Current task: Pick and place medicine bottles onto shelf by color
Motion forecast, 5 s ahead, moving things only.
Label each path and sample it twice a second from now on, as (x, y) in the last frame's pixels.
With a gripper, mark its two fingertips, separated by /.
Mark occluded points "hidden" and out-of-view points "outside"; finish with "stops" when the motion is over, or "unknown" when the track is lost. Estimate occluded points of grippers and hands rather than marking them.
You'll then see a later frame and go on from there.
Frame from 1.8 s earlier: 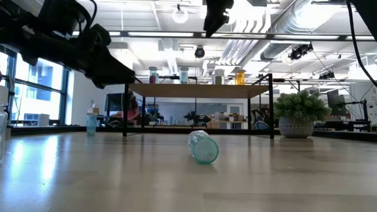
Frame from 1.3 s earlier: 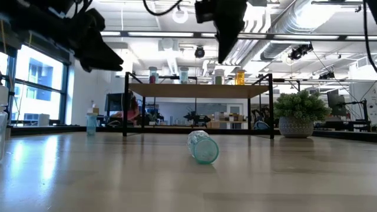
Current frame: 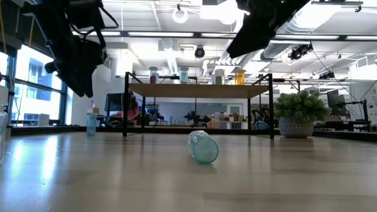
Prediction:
light blue medicine bottle: (91, 124) (91, 124) (91, 124) (91, 124) (94, 119) (101, 94) (117, 51) (139, 43) (150, 58) (150, 67) (151, 71)
robot's left gripper: (83, 96)/(90, 97) (87, 104)/(95, 105) (87, 113)/(96, 115) (88, 116)/(96, 118) (90, 116)/(94, 118) (99, 86)/(103, 87) (113, 41)/(117, 39) (139, 36)/(142, 34) (149, 56)/(152, 54) (145, 61)/(149, 60) (149, 67)/(152, 66)

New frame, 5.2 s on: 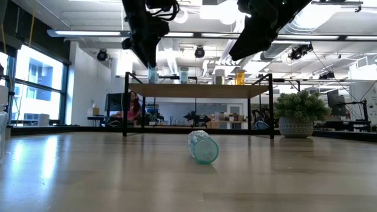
robot's left gripper: (149, 68)/(152, 67) (148, 68)/(152, 68) (149, 68)/(154, 67) (150, 57)/(155, 55) (141, 40)/(145, 37) (130, 50)/(131, 45) (128, 56)/(126, 49) stops
robot's right gripper: (230, 55)/(232, 60) (230, 55)/(232, 60) (230, 55)/(232, 60) (230, 55)/(232, 60) (245, 55)/(245, 61) (295, 63)/(289, 70) outside/(364, 60) outside outside outside outside

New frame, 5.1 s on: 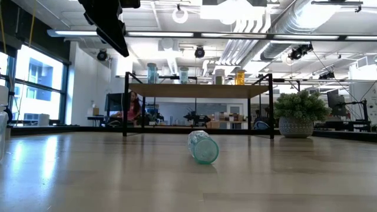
amber medicine bottle: hidden hidden (275, 31) (266, 45) (256, 59) (247, 73) stops
robot's left gripper: (128, 56)/(125, 49) (128, 57)/(126, 50) (131, 61)/(131, 56) (130, 60)/(129, 54) (130, 60)/(129, 54) (130, 60)/(129, 54) (130, 60)/(129, 54) (130, 60)/(129, 54) (130, 60)/(129, 54) (125, 56)/(121, 49) (97, 60)/(88, 49)
robot's right gripper: outside outside (275, 20)/(275, 21) (254, 12)/(258, 13) (244, 38)/(249, 41) (242, 66)/(246, 67) (241, 70)/(245, 71) (242, 71)/(247, 71) (238, 60)/(245, 61) (252, 51)/(256, 52) (276, 65)/(278, 66)

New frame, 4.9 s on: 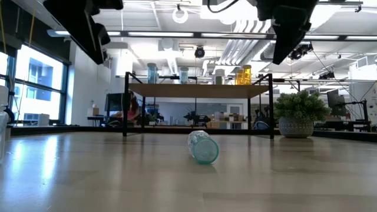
clear bottle with white cap: (1, 125) (1, 125) (1, 125) (1, 125) (1, 125) (1, 125) (0, 123) (32, 109) (102, 87) (157, 61) (181, 45)
robot's left gripper: (101, 64)/(94, 54) (65, 45)/(47, 27) (36, 63)/(4, 42) (9, 92)/outside (17, 89)/outside (9, 120)/outside (7, 121)/outside (36, 113)/outside (121, 74)/(106, 71) (159, 64)/(152, 62) (186, 35)/(182, 31)
robot's right gripper: (274, 64)/(276, 64) (276, 71)/(276, 72) (269, 72)/(269, 73) (266, 71)/(267, 72) (265, 71)/(266, 72) (265, 70)/(265, 71) (264, 70)/(264, 71) (263, 64)/(262, 67) (253, 76)/(251, 78) (216, 46)/(214, 53) (198, 33)/(197, 38)

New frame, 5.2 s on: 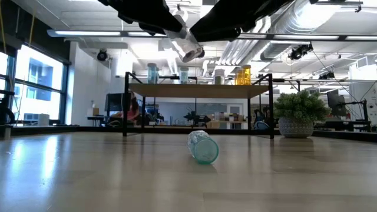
clear bottle with white cap: (186, 41) (188, 41) (194, 30) (193, 31) (194, 34) hidden hidden (242, 14) (236, 45) (228, 55) (220, 64)
robot's left gripper: (186, 35)/(182, 31) (187, 35)/(183, 31) (193, 25)/(191, 19) (193, 26)/(190, 20) (192, 26)/(188, 16) (166, 1)/outside outside (147, 28)/(139, 19) (156, 17)/(147, 5) (157, 20)/(149, 9) (155, 23)/(146, 13)
robot's right gripper: (193, 33)/(192, 39) (196, 28)/(192, 38) (194, 28)/(192, 38) (194, 31)/(192, 37) (195, 33)/(193, 39) (199, 14)/(198, 22) outside (236, 12)/(239, 15) (236, 43)/(239, 48) (222, 54)/(227, 58) (206, 65)/(214, 67)

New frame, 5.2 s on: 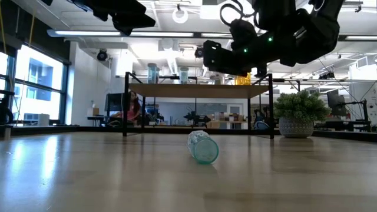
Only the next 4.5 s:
clear bottle with white cap: (217, 68) (220, 72) stops
robot's left gripper: (155, 23)/(146, 13) (155, 23)/(146, 13) (155, 23)/(146, 12) (155, 23)/(146, 12) (155, 23)/(146, 12) (155, 23)/(146, 12) (151, 30)/(143, 20) (147, 37)/(139, 26) stops
robot's right gripper: (210, 68)/(218, 70) (214, 73)/(222, 75) (217, 76)/(224, 77) (217, 76)/(226, 77) (215, 75)/(228, 77) (216, 61)/(229, 63) (213, 38)/(224, 41) (217, 66)/(223, 67) stops

